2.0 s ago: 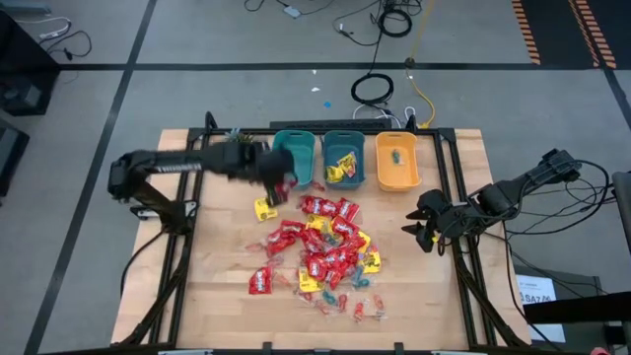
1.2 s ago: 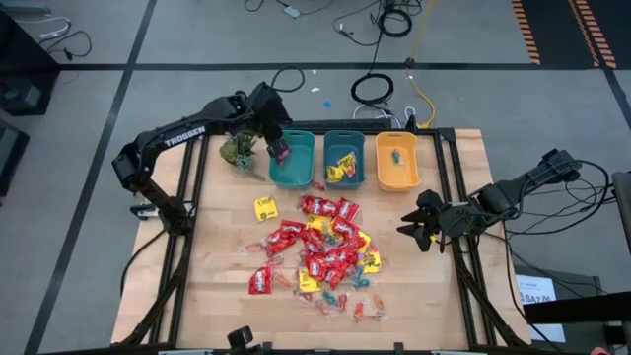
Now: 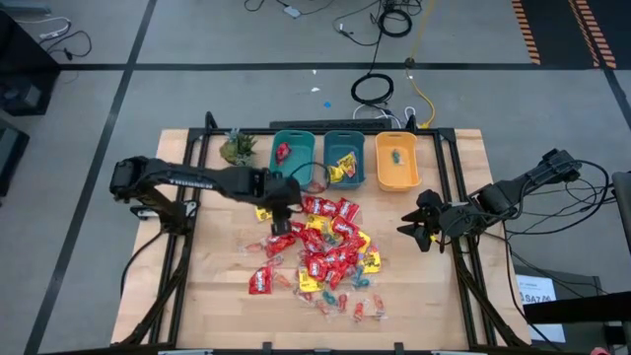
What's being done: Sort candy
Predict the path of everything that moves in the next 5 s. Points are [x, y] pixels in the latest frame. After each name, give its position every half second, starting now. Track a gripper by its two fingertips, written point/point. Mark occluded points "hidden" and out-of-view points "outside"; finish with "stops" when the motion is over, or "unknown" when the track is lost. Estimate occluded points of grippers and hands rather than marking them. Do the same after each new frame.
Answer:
red candy packet: [292, 228] [292, 228] [293, 229] [295, 204] [297, 179] [298, 156] [295, 135] [301, 156] stops
robot's left gripper: [290, 203]/[291, 211] [294, 220]/[295, 228] [293, 229]/[294, 237] [295, 230]/[295, 230] [303, 207]/[304, 208] [292, 149]/[292, 149] [294, 138]/[295, 139] [293, 135]/[295, 141] [295, 139]/[298, 145] [294, 169]/[296, 175] [287, 214]/[290, 220]

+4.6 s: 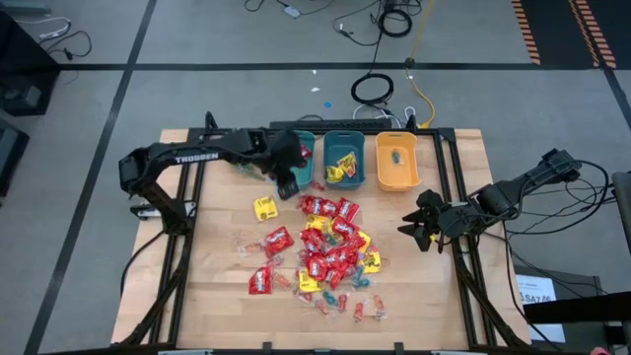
red candy packet: [277, 241] [277, 241] [277, 241] [277, 241] [277, 241] [277, 241] hidden hidden hidden hidden [298, 156]
robot's left gripper: [292, 177]/[295, 183] [285, 220]/[288, 225] [281, 235]/[285, 241] [281, 237]/[281, 237] [283, 236]/[283, 236] [282, 232]/[288, 239] [272, 224]/[283, 237] [267, 231]/[277, 244] [274, 235]/[275, 237] [292, 212]/[292, 213] [290, 159]/[291, 161]

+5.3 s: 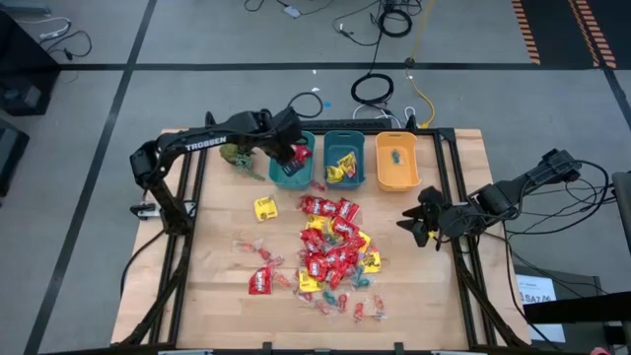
robot's left gripper: [287, 152]/[290, 156] [286, 151]/[290, 156] [289, 152]/[293, 157] [301, 183]/[303, 190] [305, 223]/[306, 230] [284, 237]/[285, 245] [257, 244]/[256, 252] [246, 234]/[244, 242] [242, 228]/[240, 236] [241, 219]/[241, 227] [246, 205]/[246, 213]
robot's right gripper: [397, 222]/[402, 214] [397, 221]/[402, 212] [396, 222]/[401, 214] [395, 224]/[399, 213] [390, 253]/[394, 242] [381, 268]/[392, 261] [373, 296]/[386, 292] [376, 305]/[389, 303] [383, 304]/[384, 304] [388, 262]/[388, 262] [403, 190]/[403, 190]

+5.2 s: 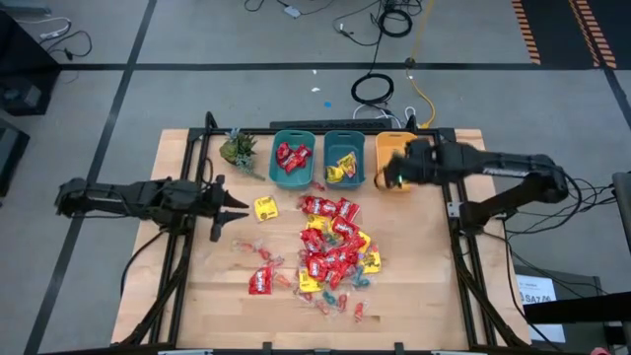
robot's right gripper: [409, 170]/[409, 170] [407, 142]/[407, 142] [401, 138]/[410, 137] [403, 148]/[417, 146] [392, 200]/[405, 198] [368, 274]/[380, 275] [355, 309]/[368, 309] [358, 310]/[366, 310] [373, 295]/[375, 295] [398, 198]/[398, 198] [406, 150]/[407, 150]

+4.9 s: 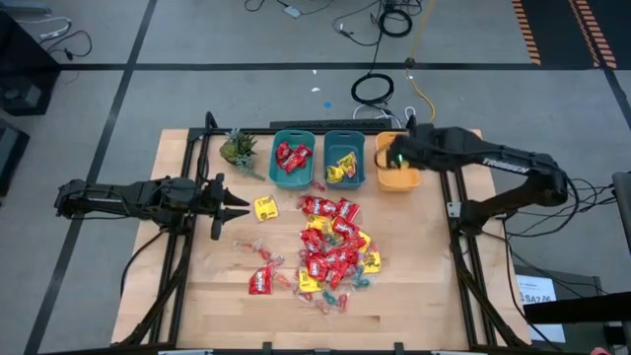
yellow candy packet: [371, 260] [371, 260] [371, 260] [371, 260] [371, 260] [371, 260] hidden hidden [375, 216] [349, 164] [339, 150]
robot's right gripper: [411, 155]/[411, 155] [401, 147]/[405, 146] [398, 147]/[410, 145] [385, 160]/[397, 157] [374, 186]/[384, 180] [372, 229]/[383, 225] [369, 261]/[381, 257] [376, 259]/[376, 259] [386, 229]/[386, 229] [359, 166]/[359, 166] [344, 145]/[348, 144]

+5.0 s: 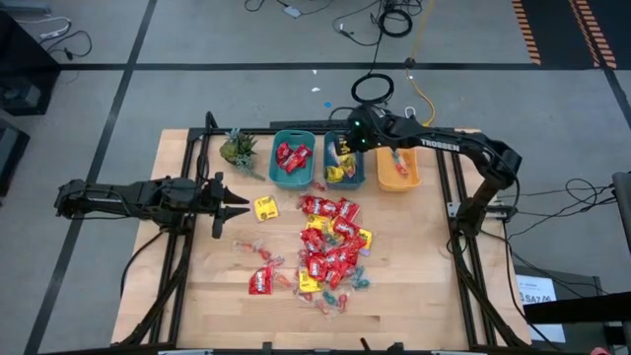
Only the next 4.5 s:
yellow candy packet: [363, 242] [363, 242] [363, 242] [363, 242] [363, 242] [369, 239] [367, 192] [356, 153] [346, 150] [343, 153]
robot's right gripper: [344, 145]/[348, 144] [341, 146]/[350, 144] [355, 166]/[365, 163] [367, 218]/[376, 217] [364, 235]/[373, 236] [367, 237]/[368, 237] [382, 196]/[382, 196] [361, 136]/[361, 136] [349, 147]/[353, 146] [359, 146]/[371, 143]

